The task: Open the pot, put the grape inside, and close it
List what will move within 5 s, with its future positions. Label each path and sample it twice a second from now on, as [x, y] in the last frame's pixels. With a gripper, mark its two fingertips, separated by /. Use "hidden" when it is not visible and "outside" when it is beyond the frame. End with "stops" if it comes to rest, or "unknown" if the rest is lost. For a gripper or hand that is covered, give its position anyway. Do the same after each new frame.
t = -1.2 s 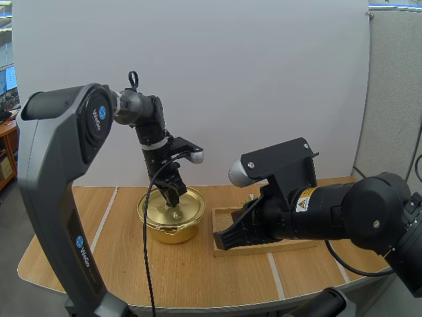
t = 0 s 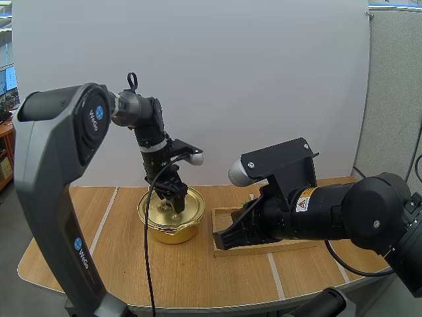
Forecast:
robot's left gripper: [167, 195]/[182, 208] [162, 154]/[180, 169] [147, 111]/[174, 128] [131, 96]/[164, 112] [150, 132]/[150, 132] [145, 129]/[145, 129] [122, 106]/[122, 106] [104, 123]/[104, 123] [104, 137]/[104, 137] [108, 151]/[108, 151] [120, 195]/[120, 195]
robot's right gripper: [239, 216]/[239, 216] [239, 216]/[239, 216] [239, 216]/[239, 216] [239, 216]/[239, 216] [240, 215]/[240, 215] [256, 200]/[256, 200] [265, 174]/[265, 174] [271, 159]/[271, 159] [287, 153]/[287, 153] [286, 187]/[286, 187] [281, 226]/[281, 226]

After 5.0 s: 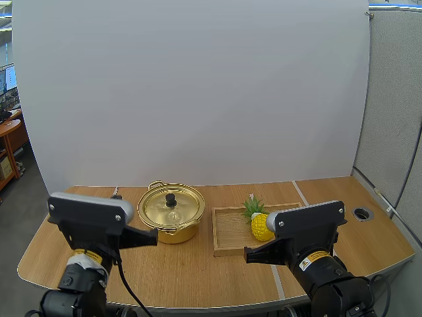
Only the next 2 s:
robot's left gripper: [120, 195]/[120, 195] [130, 223]/[130, 223] [131, 228]/[131, 228] stops
robot's right gripper: [281, 226]/[281, 226] [279, 236]/[279, 236] stops

